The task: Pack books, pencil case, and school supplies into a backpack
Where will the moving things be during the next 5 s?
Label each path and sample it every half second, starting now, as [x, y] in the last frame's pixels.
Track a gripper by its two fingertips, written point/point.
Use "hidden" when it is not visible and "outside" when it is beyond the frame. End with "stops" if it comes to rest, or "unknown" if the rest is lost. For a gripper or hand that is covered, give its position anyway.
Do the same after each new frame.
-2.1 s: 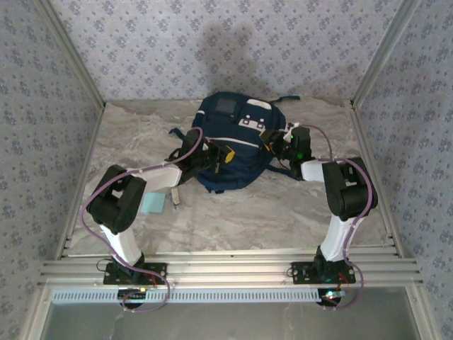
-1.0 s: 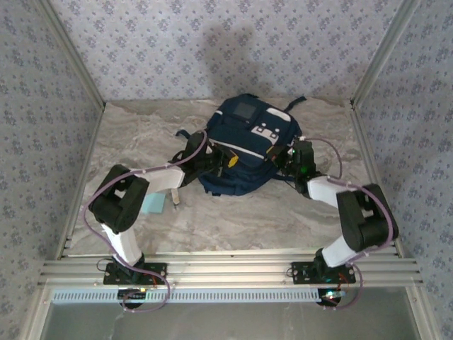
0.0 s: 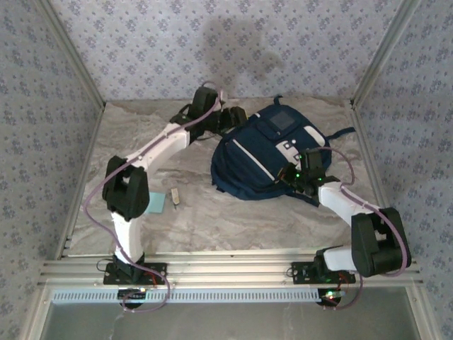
navy blue backpack: [270, 152] [268, 150] [252, 151] [237, 157] [234, 159] [233, 160] [233, 157] [233, 155] stops
left gripper: [244, 110]/[246, 121] [239, 129]/[239, 138] [233, 158]/[231, 164] [246, 148]/[245, 158] [260, 134]/[258, 142] [260, 134]/[258, 142] [261, 133]/[259, 140] [262, 131]/[260, 137] [258, 129]/[257, 136] [250, 136]/[249, 144] [245, 151]/[244, 160]
right gripper: [280, 175]/[276, 181] [282, 169]/[280, 176] [279, 150]/[278, 157] [270, 132]/[269, 139] [268, 133]/[267, 140] [269, 131]/[268, 137] [276, 147]/[274, 152] [276, 161]/[274, 166] [268, 162]/[266, 170] [261, 157]/[260, 170] [252, 165]/[252, 176]

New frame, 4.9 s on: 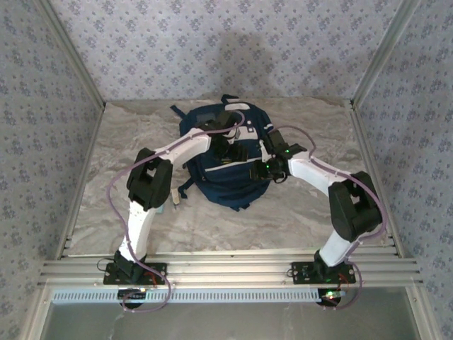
navy blue backpack: [230, 154] [230, 153] [231, 153] [236, 151] [241, 150] [242, 151] [237, 151] [233, 150] [233, 150] [233, 149] [232, 146]
left gripper: [247, 151]/[246, 160] [239, 153]/[238, 162] [231, 154]/[230, 164] [223, 156]/[222, 164] [223, 153]/[222, 161] [228, 156]/[225, 165] [234, 158]/[230, 168] [253, 173]/[247, 185] [251, 181]/[246, 190] [244, 183]/[241, 189] [243, 177]/[240, 184]
right gripper: [251, 166]/[251, 178] [257, 157]/[257, 168] [263, 147]/[262, 158] [267, 155]/[265, 163] [267, 168]/[265, 174] [268, 171]/[266, 177] [261, 171]/[259, 177] [256, 171]/[254, 177] [256, 171]/[254, 177] [256, 171]/[253, 176] [253, 168]/[251, 174]

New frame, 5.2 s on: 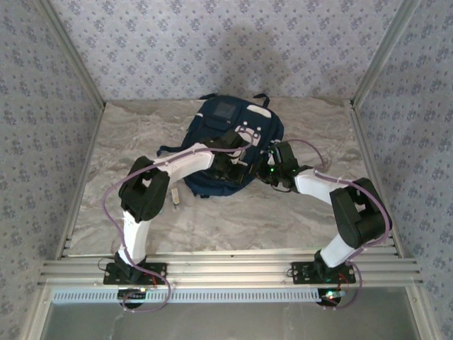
navy blue backpack: [232, 145] [232, 144] [233, 144] [237, 144] [243, 144] [249, 144] stops
left gripper: [243, 175]/[240, 182] [245, 172]/[241, 181] [236, 166]/[233, 176] [223, 159]/[222, 169] [226, 161]/[225, 171] [245, 164]/[243, 173] [256, 165]/[255, 173] [249, 157]/[248, 165] [237, 143]/[237, 152] [210, 138]/[211, 150] [158, 144]/[164, 155]
right gripper: [253, 166]/[250, 173] [252, 165]/[251, 175] [259, 166]/[257, 174] [269, 157]/[266, 163] [278, 140]/[274, 149] [275, 144]/[272, 154] [269, 155]/[265, 162] [266, 156]/[262, 163] [264, 154]/[260, 162] [234, 162]/[232, 172] [186, 180]/[187, 192]

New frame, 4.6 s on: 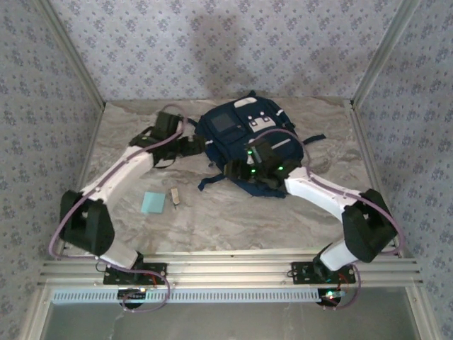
small beige eraser: [176, 197] [176, 197] hidden hidden hidden hidden hidden [303, 175] [306, 181] [302, 176] [286, 165]
left gripper: [203, 137]/[205, 150] [147, 146]/[154, 156] [136, 148]/[144, 157] [136, 149]/[144, 157] [150, 144]/[157, 153] [167, 139]/[173, 149] [221, 143]/[221, 155] [270, 161]/[263, 172] [274, 170]/[267, 178] [268, 166]/[263, 170] [266, 155]/[262, 160]
right gripper: [227, 164]/[225, 175] [175, 184]/[178, 197] [162, 193]/[167, 205] [159, 199]/[166, 210] [174, 187]/[180, 197] [194, 170]/[197, 179] [249, 158]/[251, 167] [299, 169]/[299, 176] [303, 175]/[302, 180] [299, 171]/[299, 176] [285, 160]/[285, 165]

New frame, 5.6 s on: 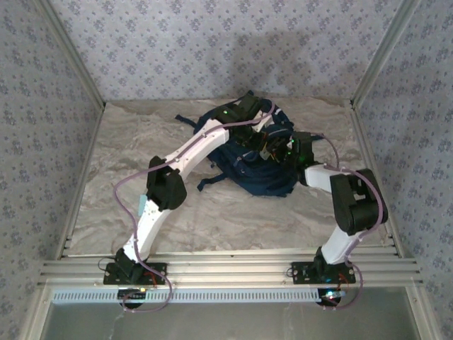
navy blue backpack: [249, 145] [236, 142] [247, 148] stops
light blue sticky note pad: [149, 205] [149, 205] hidden hidden [149, 205] [149, 205] [152, 204] [164, 199] [175, 195] [185, 191] [197, 169]
left gripper: [264, 143]/[261, 147] [259, 139]/[256, 144] [261, 142]/[258, 148] [264, 146]/[260, 155] [227, 144]/[225, 156] [176, 159]/[179, 170] [145, 182]/[151, 191] [157, 183]/[162, 191] [168, 184]/[172, 192] [178, 187]/[180, 192] [186, 165]/[188, 171]
right gripper: [268, 147]/[268, 152] [259, 147]/[261, 154] [262, 145]/[261, 153] [272, 143]/[269, 155] [262, 147]/[260, 161] [247, 153]/[247, 166] [242, 156]/[242, 169] [241, 156]/[241, 170] [241, 157]/[241, 170] [238, 157]/[238, 171] [226, 154]/[226, 166]

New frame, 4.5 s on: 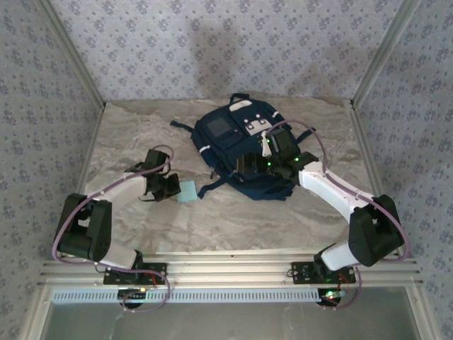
light blue sticky note pad: [185, 191] [197, 169] [217, 161] [223, 160] [276, 156] [311, 169] [310, 169] [297, 164] [274, 156] [268, 156] [267, 157]
left gripper: [178, 187]/[180, 192] [186, 165]/[188, 171] [205, 157]/[207, 164] [214, 148]/[217, 162] [246, 149]/[246, 163] [285, 173]/[277, 184] [275, 175]/[270, 180] [270, 160]/[266, 164] [266, 148]/[263, 153] [265, 141]/[261, 147] [264, 137]/[261, 143]
right gripper: [238, 157]/[238, 171] [226, 154]/[226, 166] [218, 153]/[218, 165] [223, 155]/[223, 162] [275, 154]/[274, 159] [309, 168]/[308, 172] [309, 168]/[308, 172] [297, 162]/[295, 166] [275, 152]/[275, 158] [268, 148]/[271, 159] [265, 146]/[271, 161]

